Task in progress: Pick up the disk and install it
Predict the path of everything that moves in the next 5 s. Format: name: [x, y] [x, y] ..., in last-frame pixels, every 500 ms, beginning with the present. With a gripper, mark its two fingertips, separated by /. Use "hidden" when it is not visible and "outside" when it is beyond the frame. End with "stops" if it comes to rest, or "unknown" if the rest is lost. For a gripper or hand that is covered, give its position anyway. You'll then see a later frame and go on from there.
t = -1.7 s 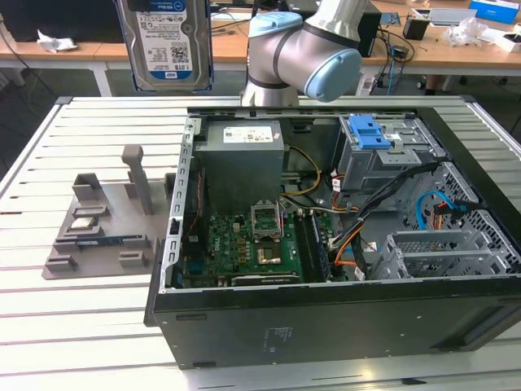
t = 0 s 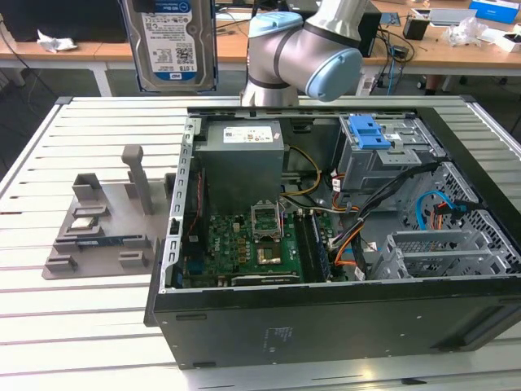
hard drive in blue caddy: [170, 42] [171, 42] [173, 42] [174, 43] [175, 43] [175, 45] [176, 46] stops
black robot gripper: [144, 11]/[150, 6] [146, 11]/[151, 6] [148, 12]/[153, 7] [149, 13]/[154, 8] [150, 14]/[155, 9] [150, 16]/[155, 11] [150, 17]/[155, 13] stops

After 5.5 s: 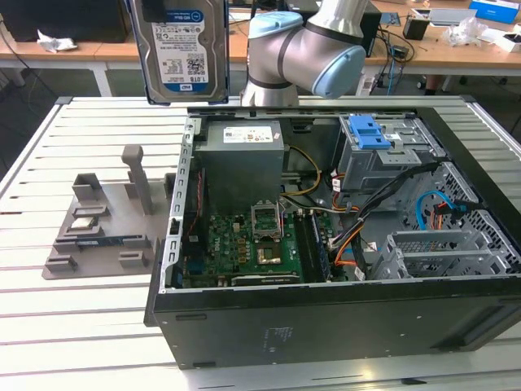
black robot gripper: [155, 20]/[160, 15] [156, 20]/[161, 15] [157, 21]/[162, 16] [158, 21]/[163, 16] [159, 22]/[164, 17] [160, 22]/[164, 17] [160, 22]/[164, 17] [160, 23]/[164, 18] [159, 26]/[164, 21] [158, 30]/[163, 25] [157, 35]/[162, 29]

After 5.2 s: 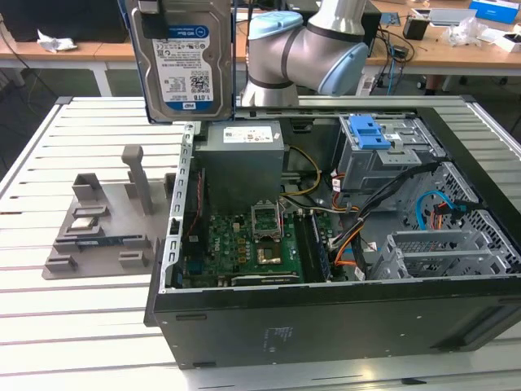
hard drive in blue caddy: [182, 59] [181, 60] [180, 63] [178, 67] [177, 71] [176, 74] [175, 80] [174, 88] [188, 95] [206, 98] [233, 98]
black robot gripper: [156, 37]/[161, 31] [155, 39]/[160, 33] [153, 43]/[159, 38] [151, 49]/[157, 43] [149, 54]/[155, 48] [147, 58]/[153, 52] [146, 65]/[152, 58] [144, 75]/[150, 67] [157, 83]/[163, 75] [176, 86]/[181, 79] [204, 87]/[207, 80]

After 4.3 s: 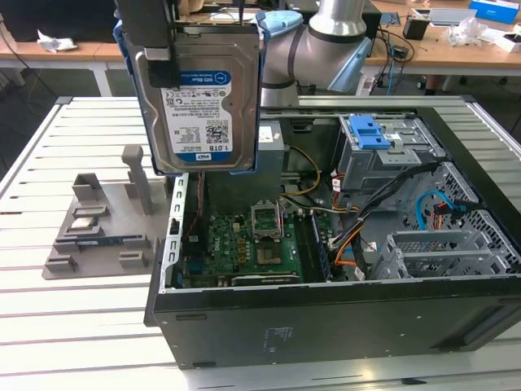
hard drive in blue caddy: [195, 98] [222, 98] [245, 99] [261, 99] [276, 99] [289, 99] [298, 99] [306, 101] [309, 104] [316, 108] [328, 115]
black robot gripper: [164, 86]/[170, 78] [192, 87]/[197, 79] [216, 87]/[219, 80] [232, 87]/[234, 80] [249, 87]/[250, 80] [263, 87]/[262, 80] [272, 88]/[271, 80] [280, 89]/[278, 81] [283, 93]/[281, 86] [290, 98]/[288, 91] [303, 106]/[300, 98]

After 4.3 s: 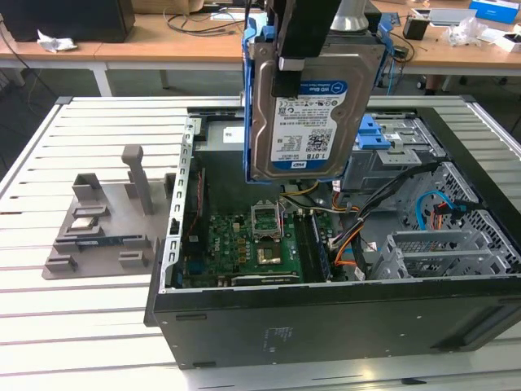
hard drive in blue caddy: [311, 106] [323, 112] [335, 119] [347, 125] [359, 132] [384, 136] [408, 141] [433, 155] [449, 168] [460, 178] [468, 183]
black robot gripper: [285, 95]/[283, 88] [298, 103]/[295, 95] [311, 111]/[308, 103] [323, 119]/[320, 110] [336, 126]/[332, 117] [364, 131]/[358, 122] [390, 138]/[383, 129] [423, 153]/[414, 144] [450, 168]/[440, 158] [467, 177]/[457, 167] [479, 181]/[469, 172]

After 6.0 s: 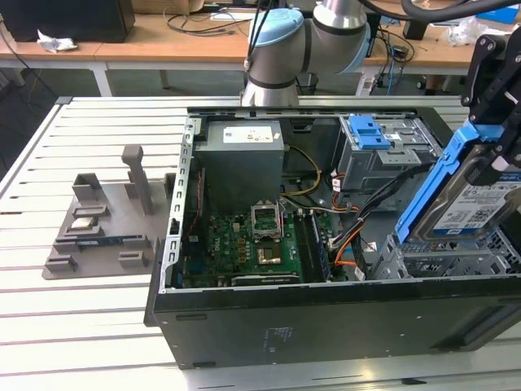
hard drive in blue caddy: [470, 186] [470, 186] [471, 187] [471, 188] [469, 191] [467, 196] [464, 203] [460, 210] [457, 216] stops
black robot gripper: [481, 184]/[471, 174] [482, 185]/[471, 175] [482, 186]/[471, 176] [481, 187]/[471, 177] [479, 189]/[468, 179] [474, 195]/[463, 186] [468, 203]/[459, 193] [462, 211]/[453, 201] [458, 216]/[449, 207] stops

